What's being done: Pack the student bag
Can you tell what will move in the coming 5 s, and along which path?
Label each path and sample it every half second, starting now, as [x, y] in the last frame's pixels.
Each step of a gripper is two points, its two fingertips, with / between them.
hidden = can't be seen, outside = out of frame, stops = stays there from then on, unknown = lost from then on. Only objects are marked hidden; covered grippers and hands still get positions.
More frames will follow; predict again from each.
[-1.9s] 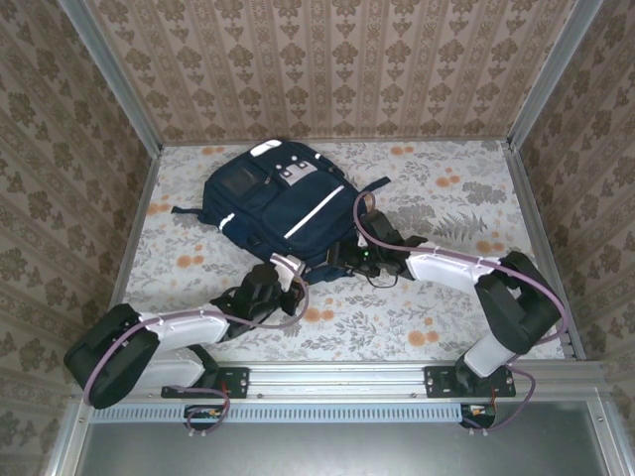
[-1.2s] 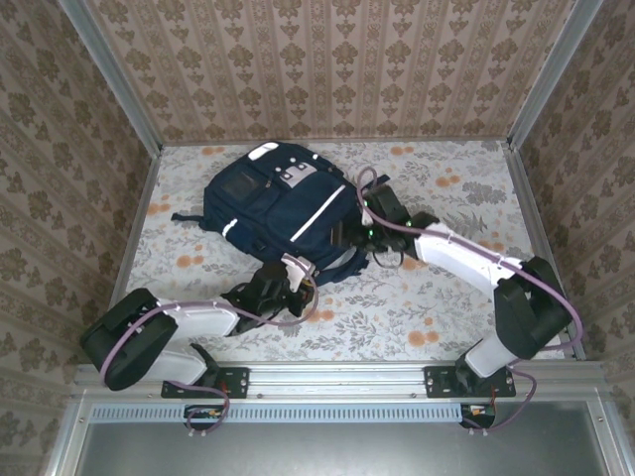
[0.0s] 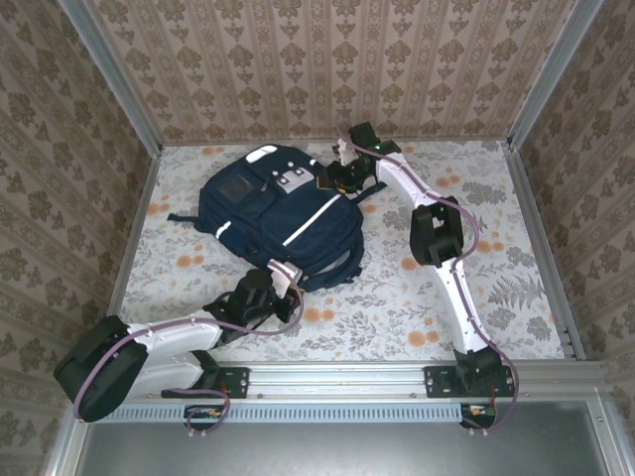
navy blue backpack: [282, 215] [294, 218] [312, 219] [319, 222] [319, 223] [319, 223] [319, 223] [319, 223] [316, 219] [316, 214] [316, 213]
robot's left gripper: [302, 291]/[302, 291] [298, 292]/[298, 292] [298, 290]/[298, 290] [287, 292]/[287, 292] [287, 292]/[287, 292] [287, 293]/[287, 293] [287, 292]/[287, 292] [287, 293]/[287, 293] [288, 294]/[288, 294] [291, 293]/[291, 293] [296, 288]/[296, 288]
robot's right gripper: [318, 188]/[330, 191] [339, 195]/[340, 196] [362, 200]/[364, 202] [359, 215]/[380, 222] [303, 198]/[315, 190] [297, 241]/[306, 235] [289, 248]/[294, 244] [286, 242]/[287, 242] [274, 229]/[275, 229] [270, 223]/[270, 223] [265, 212]/[273, 214]

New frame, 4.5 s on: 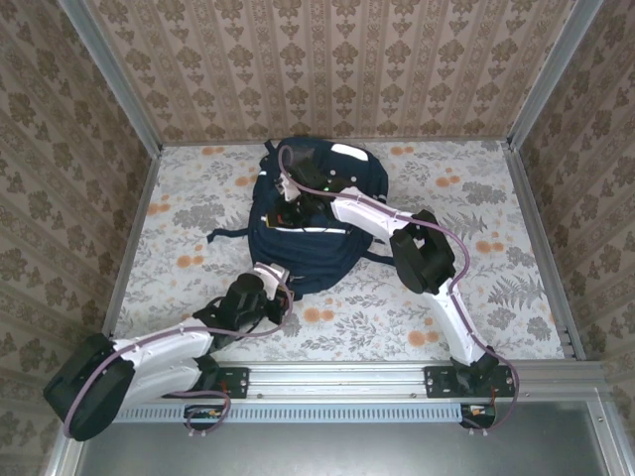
navy blue backpack: [316, 214] [316, 213] [316, 211] [316, 209] [316, 209] [316, 208] [314, 208] [310, 207] stops
robot's left gripper: [291, 293]/[291, 293] [296, 288]/[296, 288] [297, 288]/[297, 288] [298, 287]/[298, 287] [298, 287]/[298, 287] [294, 285]/[294, 285] [293, 285]/[293, 285] [301, 289]/[301, 289] [306, 290]/[306, 290] stops
robot's right gripper: [270, 223]/[270, 223] [265, 212]/[273, 214] [283, 218]/[294, 218] [312, 225]/[322, 224] [317, 232]/[317, 232] [311, 225]/[312, 225] [303, 221]/[303, 221] [291, 211]/[292, 212] [287, 208]/[292, 215] [290, 208]/[306, 210] [290, 234]/[297, 235]

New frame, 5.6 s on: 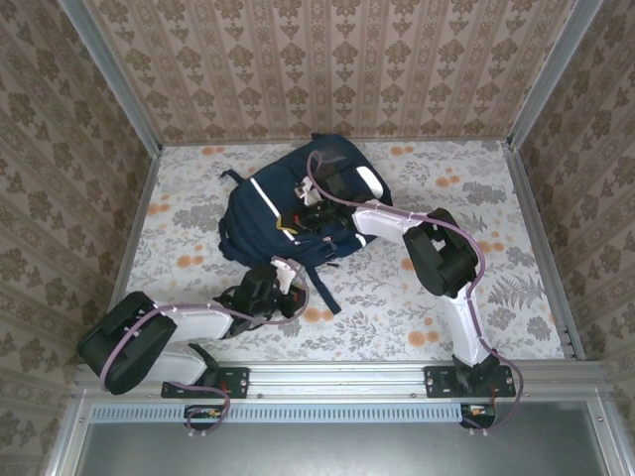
navy blue backpack: [304, 203] [302, 203] [302, 203] [302, 203] [313, 207] [320, 210] [325, 214] [330, 214] [333, 214] stops
robot's left gripper: [307, 292]/[307, 292] [318, 288]/[318, 288] [335, 290]/[335, 290] [325, 276]/[336, 286] [271, 260]/[291, 263] [257, 223]/[277, 213] [275, 215]/[291, 202] [288, 199]/[288, 199] [286, 202]/[286, 202] [292, 201]/[292, 201] [299, 203]/[299, 203]
robot's right gripper: [279, 225]/[279, 225] [274, 219]/[275, 219] [275, 219]/[275, 219] [279, 220]/[279, 221] [293, 223]/[293, 223] [317, 218]/[317, 218] [321, 213]/[321, 213] [322, 214]/[323, 214] [329, 235]/[343, 226] [316, 285]/[322, 274] [320, 295]/[325, 281]

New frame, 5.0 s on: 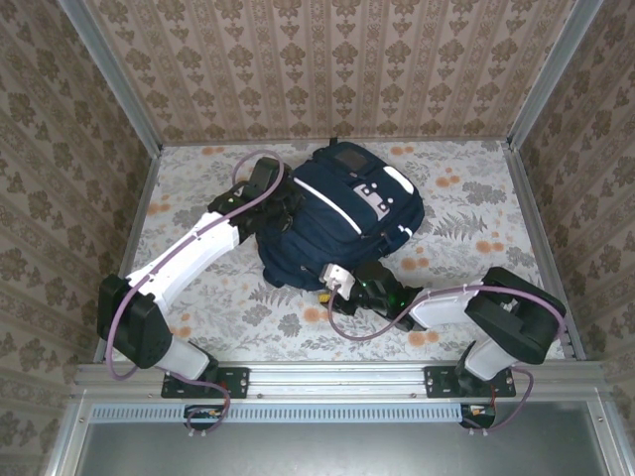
navy blue backpack: [337, 215] [339, 215] [339, 215] [339, 217] [337, 218] [336, 218] [336, 218] [337, 217] [337, 216] [334, 213] [321, 215]
robot's left gripper: [299, 203]/[299, 203] [302, 202]/[302, 202] [302, 200]/[302, 200] [298, 202]/[298, 202] [290, 205]/[290, 205] [286, 205]/[286, 205] [262, 222]/[271, 208] [267, 276]/[277, 263] [273, 285]/[280, 274] [268, 266]/[268, 266] [248, 265]/[249, 265]
robot's right gripper: [320, 295]/[325, 281] [318, 284]/[324, 272] [314, 277]/[318, 271] [318, 276]/[318, 276] [326, 282]/[326, 281] [338, 281]/[338, 281] [342, 283]/[342, 283] [342, 285]/[342, 284] [344, 285]/[344, 284] [344, 287]/[344, 287] [357, 277]/[365, 272]

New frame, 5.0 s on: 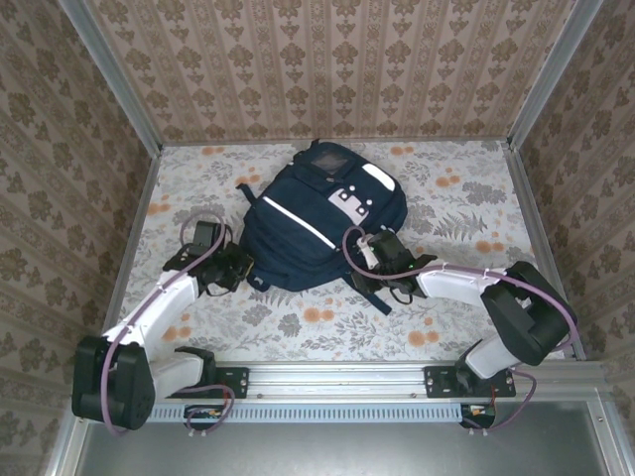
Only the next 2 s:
navy blue backpack: [321, 215] [336, 220] [342, 223] stops
robot's left gripper: [249, 265]/[249, 265] [297, 285]/[308, 282] [279, 241]/[310, 246] [188, 247]/[224, 245] [190, 231]/[224, 229]
robot's right gripper: [357, 277]/[366, 272] [372, 243]/[406, 232] [412, 216]/[451, 215] [433, 225]/[469, 228] [428, 216]/[462, 217]

